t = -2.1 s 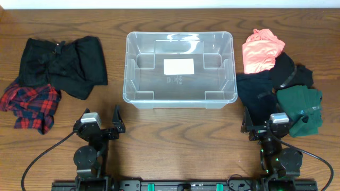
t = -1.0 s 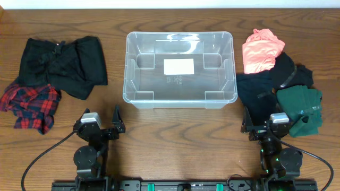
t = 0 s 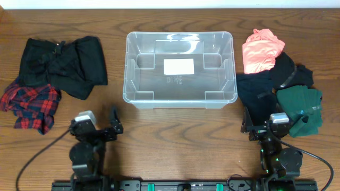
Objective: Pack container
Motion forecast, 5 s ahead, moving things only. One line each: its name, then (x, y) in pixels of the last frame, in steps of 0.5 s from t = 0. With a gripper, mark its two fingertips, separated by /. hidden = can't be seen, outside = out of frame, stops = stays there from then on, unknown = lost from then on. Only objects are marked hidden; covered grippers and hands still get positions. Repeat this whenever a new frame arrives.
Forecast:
large black folded garment: (64, 65) (64, 65) (64, 65) (64, 65) (64, 65) (64, 65) (63, 60) (65, 51) (73, 44) (94, 39) (131, 44)
robot's left gripper: (87, 110)/(113, 105) (68, 86)/(97, 81) (77, 69)/(103, 66) (76, 66)/(100, 68) (90, 61)/(113, 66) (91, 63)/(103, 65) (93, 60)/(94, 60) (66, 32)/(66, 32) (64, 25)/(65, 25) (59, 9)/(60, 9) (112, 12)/(113, 13)

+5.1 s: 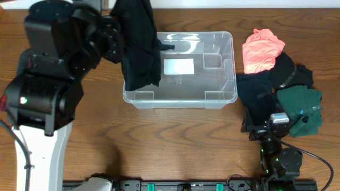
large black folded garment: (138, 45) (139, 49) (140, 53) (149, 58) (175, 70) (188, 76) stops
robot's left gripper: (118, 13)/(119, 13) (136, 18)/(137, 18) (138, 33)/(139, 33) (148, 38)/(148, 38) (170, 37)/(193, 47) (157, 33)/(181, 41) (75, 31)/(104, 29) (40, 61)/(70, 52) (43, 75)/(69, 68) (48, 74)/(73, 70) (38, 74)/(63, 70)

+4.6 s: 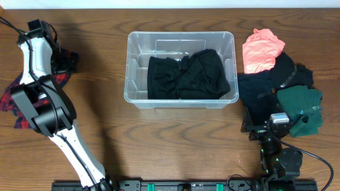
red plaid garment: (38, 88) (38, 88) (38, 88) (38, 88) (38, 88) (38, 88) (42, 63) (69, 44) (137, 40) (167, 46) (170, 42)
robot's left gripper: (46, 74)/(71, 71) (38, 74)/(64, 70) (43, 74)/(64, 72) (44, 73)/(64, 71) (55, 71)/(56, 71) (56, 72)/(57, 72) (32, 44)/(33, 43) (58, 14)/(60, 15) (140, 21)/(141, 22) (166, 32)/(167, 33) (166, 28)/(167, 29)

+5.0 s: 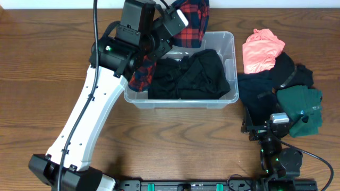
red plaid garment: (170, 42) (180, 67) stops
robot's left gripper: (166, 28)/(167, 29) (183, 30)/(191, 46) (199, 46)/(199, 47) (198, 63)/(198, 63) (202, 67)/(202, 67) (183, 30)/(194, 39) (84, 26)/(115, 29) (68, 41)/(98, 39) (64, 44)/(94, 41) stops
robot's right gripper: (247, 107)/(276, 105) (247, 107)/(276, 105) (247, 107)/(276, 105) (247, 107)/(276, 105) (247, 107)/(276, 105) (247, 107)/(276, 105) (247, 107)/(276, 105) (247, 106)/(277, 105) (249, 104)/(280, 101) (258, 57)/(291, 54) (246, 44)/(275, 44)

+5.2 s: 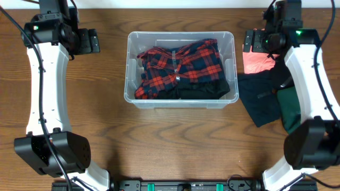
pink garment: (262, 51) (262, 51) (262, 51) (262, 51) (261, 51) (261, 51) (260, 51) (257, 40) (231, 27) (179, 39) (149, 51)
robot's right gripper: (246, 42)/(274, 44) (243, 50)/(268, 54) (252, 57)/(276, 62) (256, 61)/(271, 65) (255, 54)/(273, 58) (254, 53)/(272, 57) (258, 59)/(260, 59) (263, 48)/(263, 48) (241, 25)/(242, 25) (179, 42)/(180, 42) (149, 56)/(149, 56)

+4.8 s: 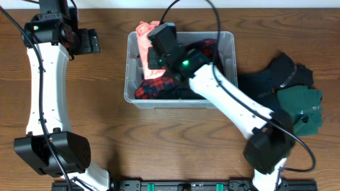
pink garment: (152, 49) (146, 53) (147, 53) (148, 56) (148, 57) (149, 59) stops
robot's right gripper: (156, 53)/(157, 53) (143, 60)/(148, 60) (135, 54)/(152, 50) (143, 48)/(154, 44) (141, 43)/(143, 43) (142, 55)/(145, 54) (161, 24)/(190, 17) (241, 48)/(269, 58) (247, 78)/(272, 90) (245, 97)/(270, 107) (245, 108)/(264, 112)

